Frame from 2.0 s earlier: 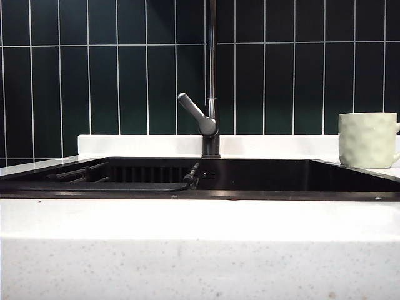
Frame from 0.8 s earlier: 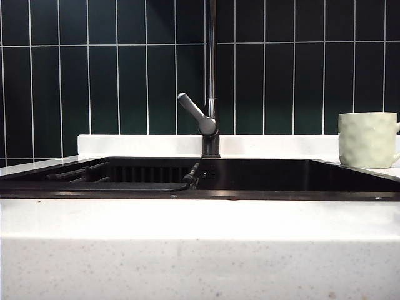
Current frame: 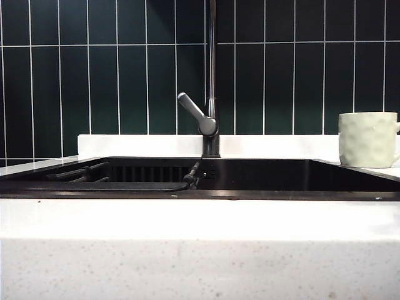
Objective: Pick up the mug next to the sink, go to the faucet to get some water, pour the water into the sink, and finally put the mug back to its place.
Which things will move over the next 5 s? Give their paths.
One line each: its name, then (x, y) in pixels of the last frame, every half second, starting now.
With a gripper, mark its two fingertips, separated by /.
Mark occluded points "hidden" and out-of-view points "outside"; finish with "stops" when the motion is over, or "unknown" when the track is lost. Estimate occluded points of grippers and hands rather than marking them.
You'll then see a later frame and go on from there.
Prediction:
pale green dimpled mug: (370, 140) (370, 140) (370, 140) (370, 140) (370, 140) (370, 140) (372, 139) (371, 139) (374, 138) (376, 128) (353, 111)
robot's left gripper: outside (26, 90)/(33, 87) (87, 88)/(95, 85) (104, 93)/(112, 92) (105, 90)/(113, 89) (111, 102)/(118, 101) (117, 112)/(126, 110) (118, 114)/(127, 112) (119, 114)/(127, 112) (128, 97)/(135, 94) (144, 97)/(150, 92)
robot's right gripper: outside outside outside outside outside outside outside outside outside outside (386, 93)/(390, 93)

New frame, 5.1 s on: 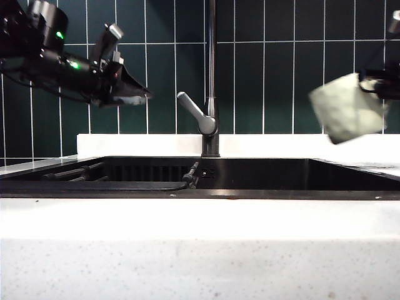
pale green dimpled mug: (348, 108) (286, 48) (243, 45) (235, 46) (236, 47) (230, 42) (216, 24) (216, 28) (215, 31) stops
robot's left gripper: (146, 98)/(152, 94) (162, 100)/(167, 96) (184, 101)/(190, 96) (173, 115)/(181, 112) (179, 104)/(187, 101) (183, 92)/(189, 89) (185, 90)/(191, 86) (190, 91)/(195, 86) (189, 90)/(194, 86) (189, 87)/(194, 85) (185, 74)/(192, 72)
robot's right gripper: (378, 92)/(382, 92) (314, 43)/(318, 43) (266, 43)/(269, 44) (258, 45)/(261, 46) (258, 44)/(261, 45) (254, 43)/(257, 44) (240, 26)/(243, 28) (239, 30)/(241, 32) (237, 35)/(239, 37) stops

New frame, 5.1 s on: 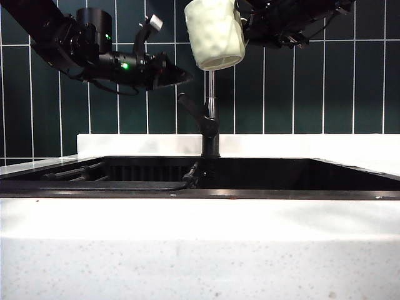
pale green dimpled mug: (216, 33) (215, 33) (215, 34) (216, 34) (216, 34) (216, 34) (219, 36) (243, 48) (294, 82) (305, 95) (285, 87)
robot's left gripper: (184, 77)/(191, 75) (180, 94)/(189, 93) (187, 98)/(193, 95) (187, 99)/(193, 96) (181, 102)/(189, 100) (181, 102)/(189, 100) (176, 94)/(186, 93) (171, 50)/(171, 50) (144, 2)/(144, 1) (105, 17)/(105, 17) (64, 38)/(64, 38)
robot's right gripper: (237, 37)/(239, 38) (236, 37)/(238, 38) (236, 37)/(238, 38) (236, 37)/(238, 39) (236, 38)/(239, 39) (236, 38)/(239, 39) (236, 38)/(238, 39) (260, 35)/(263, 35) (283, 60)/(284, 58) (278, 68)/(278, 65) (251, 58)/(251, 55)

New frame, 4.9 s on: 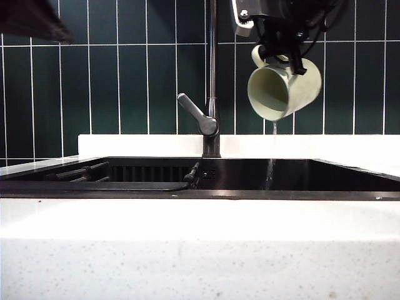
pale green dimpled mug: (284, 86) (295, 90) (353, 102) (367, 131) (372, 135) (379, 140) stops
robot's left gripper: (70, 35)/(70, 35) (33, 21)/(33, 21) (2, 32)/(2, 32) outside outside outside outside outside outside outside outside
robot's right gripper: (252, 58)/(252, 54) (282, 62)/(284, 60) (376, 78)/(380, 78) outside outside outside outside outside outside outside outside

